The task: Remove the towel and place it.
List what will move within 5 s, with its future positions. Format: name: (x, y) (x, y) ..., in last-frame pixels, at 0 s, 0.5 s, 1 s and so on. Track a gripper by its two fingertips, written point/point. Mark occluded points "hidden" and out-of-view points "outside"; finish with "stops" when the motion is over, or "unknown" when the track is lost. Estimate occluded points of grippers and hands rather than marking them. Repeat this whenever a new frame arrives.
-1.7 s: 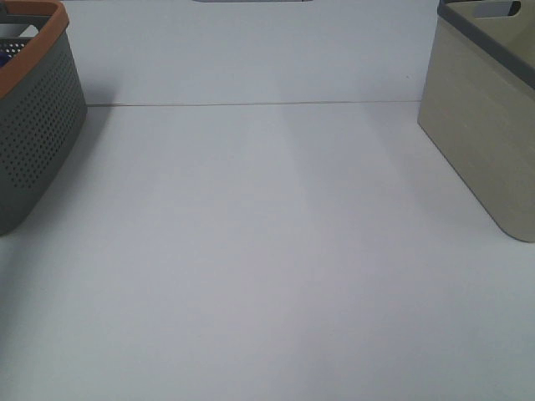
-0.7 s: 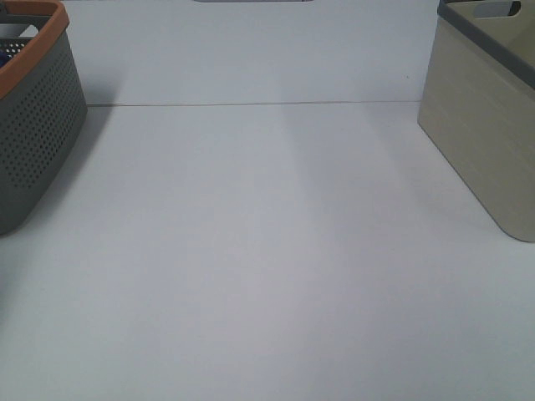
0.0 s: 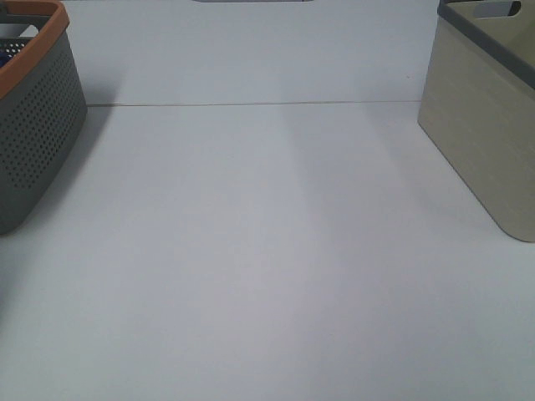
brown towel: hidden hidden hidden hidden hidden hidden hidden (3, 50) (65, 49) (126, 59) (167, 77)

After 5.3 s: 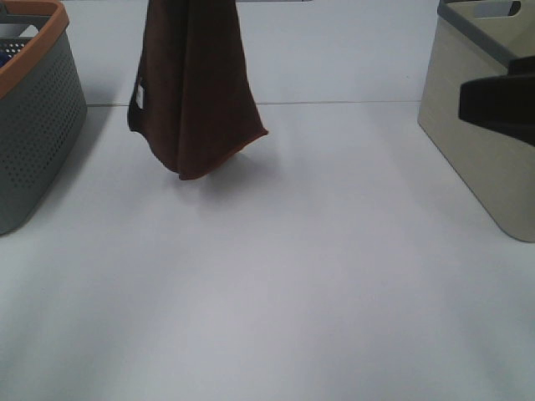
brown towel: (194, 89) (271, 98) (280, 96) (303, 100) (318, 105) stops
right gripper: (460, 104)/(462, 97) (405, 38)/(409, 32) (380, 18)/(384, 13) (362, 12)/(367, 10) (357, 16)/(364, 17) (354, 28)/(361, 28) (348, 53)/(357, 53) (341, 78)/(352, 79) (342, 103)/(353, 102) (345, 127)/(355, 126) (348, 151)/(357, 150)

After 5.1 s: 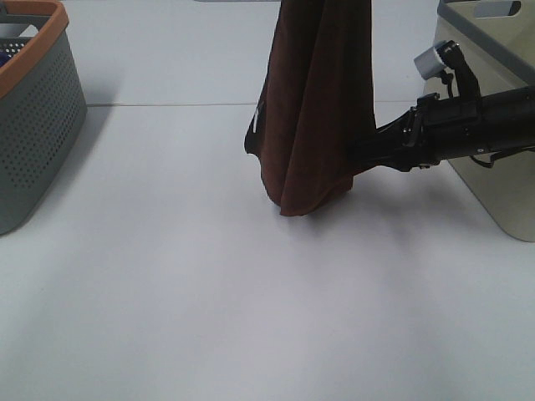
brown towel: (315, 104) (315, 105) (306, 97) (292, 86) (276, 75) (264, 49) (266, 103) (266, 155) (286, 177) (287, 193) (287, 206)
left gripper: outside outside outside outside outside outside (171, 75)/(177, 70) (164, 171)/(172, 166) (161, 210)/(171, 206) (154, 220)/(166, 216) (152, 228)/(163, 222)
right gripper: (349, 155)/(358, 153) (353, 156)/(358, 153) (378, 120)/(383, 115) outside outside outside (360, 75)/(362, 68) (365, 166)/(363, 159) (416, 236)/(411, 230) (413, 247)/(407, 240) (400, 254)/(430, 241)

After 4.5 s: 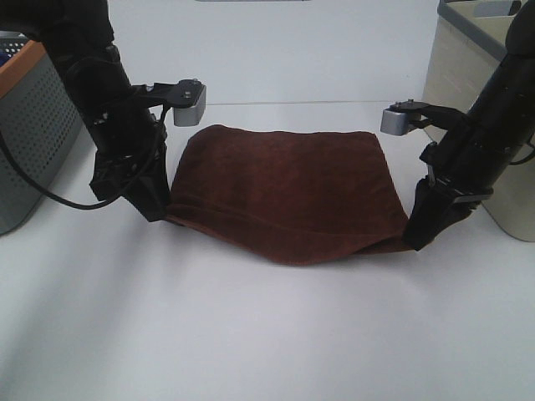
brown towel: (287, 194) (287, 206) stops
left gripper: (154, 221)/(166, 216) (153, 226)/(164, 220) (172, 197)/(182, 192) (114, 111)/(124, 103) (63, 36)/(74, 26) outside outside outside outside outside outside
right gripper: (413, 248)/(406, 241) (399, 248)/(430, 236) (395, 158)/(432, 155) outside outside outside outside outside outside outside outside

